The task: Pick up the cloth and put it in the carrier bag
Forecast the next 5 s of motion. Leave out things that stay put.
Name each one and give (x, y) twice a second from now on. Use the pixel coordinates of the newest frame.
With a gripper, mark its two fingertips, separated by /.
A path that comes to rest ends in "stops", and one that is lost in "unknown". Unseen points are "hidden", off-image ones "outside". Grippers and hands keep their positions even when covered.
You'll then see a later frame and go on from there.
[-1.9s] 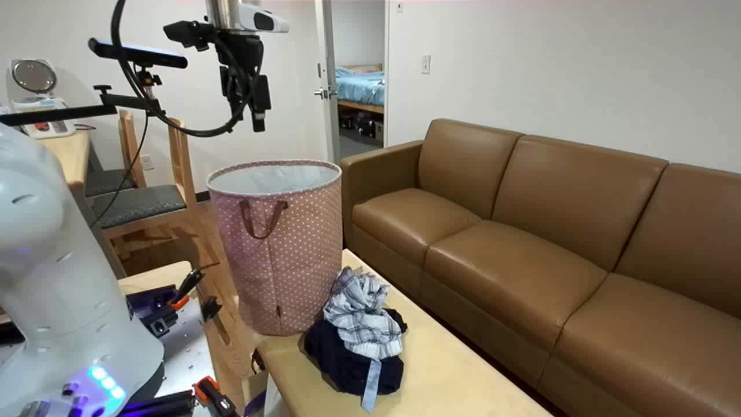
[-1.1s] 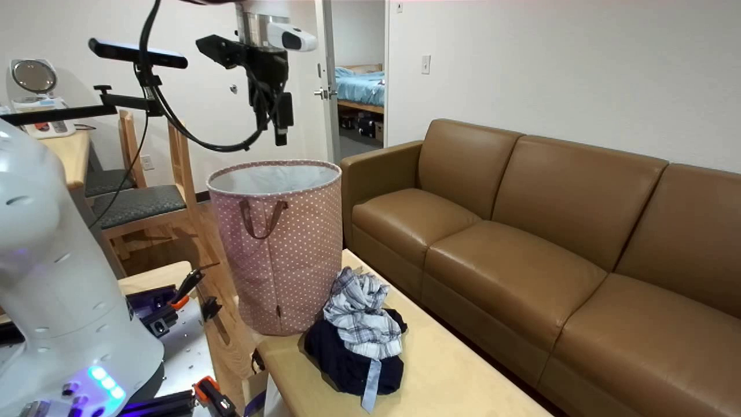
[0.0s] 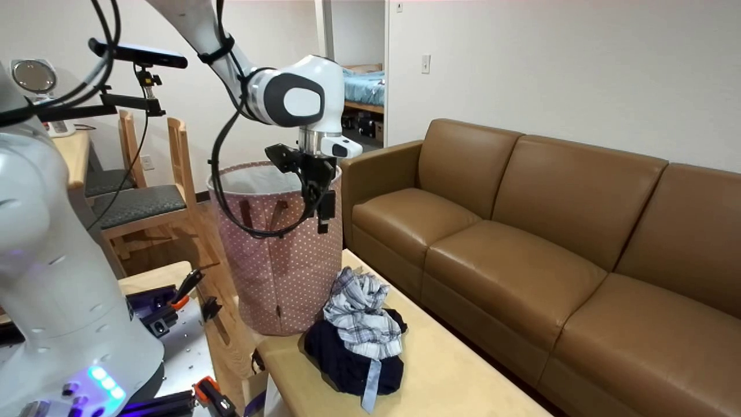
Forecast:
gripper: (322, 233)/(310, 218) (340, 236)/(329, 220) (342, 275)/(333, 256) (344, 281)/(335, 262) (350, 292)/(340, 274) (358, 303)/(347, 284) (357, 312)/(343, 293) (362, 316)/(346, 300) (360, 312)/(352, 305) (359, 302)/(357, 300) (369, 268)/(366, 266)

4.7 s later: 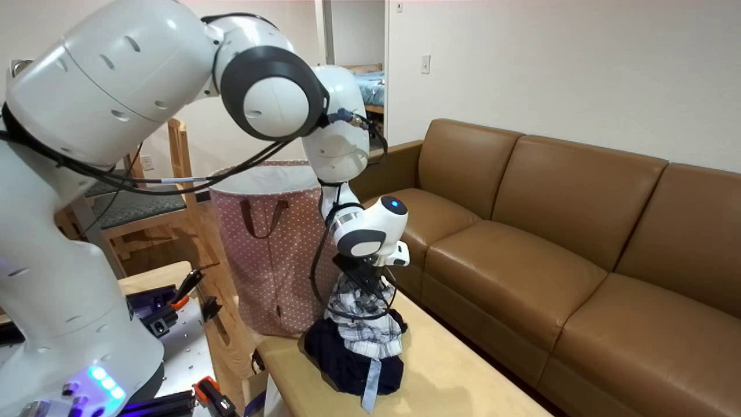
plaid shirt: (365, 319) (368, 310) (373, 300) (381, 273) (394, 233) (383, 206) (372, 179) (351, 150) (320, 118) (289, 87) (285, 87)
gripper: (361, 294)/(359, 292) (370, 256)/(367, 254) (371, 254)/(369, 252) (388, 191)/(386, 191) (388, 151)/(385, 151) (393, 113)/(390, 114) (357, 18)/(354, 21) (363, 33)/(360, 36) outside outside outside

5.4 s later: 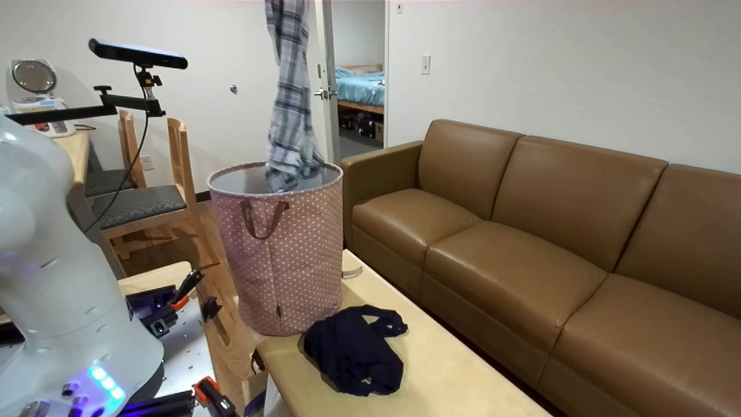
plaid shirt: (292, 101) (317, 138) (325, 155) (318, 166) (304, 180) (296, 192) (297, 199) (299, 201) stops
gripper: outside (313, 50)/(311, 53) (314, 65)/(311, 67) (292, 126)/(289, 127) (254, 158)/(251, 158) (237, 186)/(234, 185) (263, 199)/(260, 198) (278, 208)/(275, 207) (271, 211)/(268, 210) (275, 220)/(272, 220) (275, 220)/(270, 219)

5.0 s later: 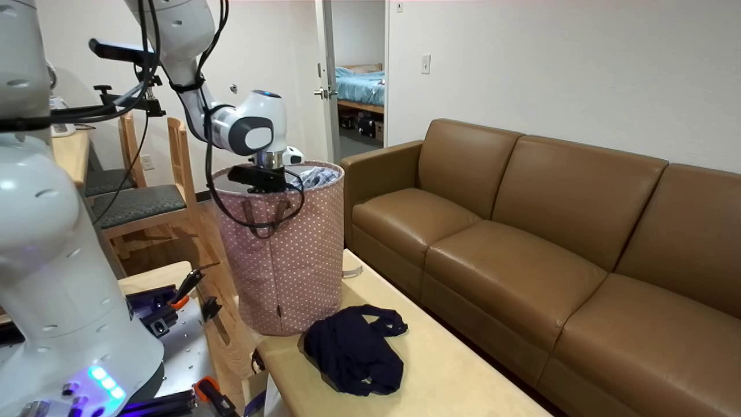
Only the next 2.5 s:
gripper: (275, 220)/(270, 219) (280, 213)/(262, 209) (289, 184)/(262, 181) (290, 160)/(263, 157) (290, 186)/(267, 178) (289, 210)/(270, 197)

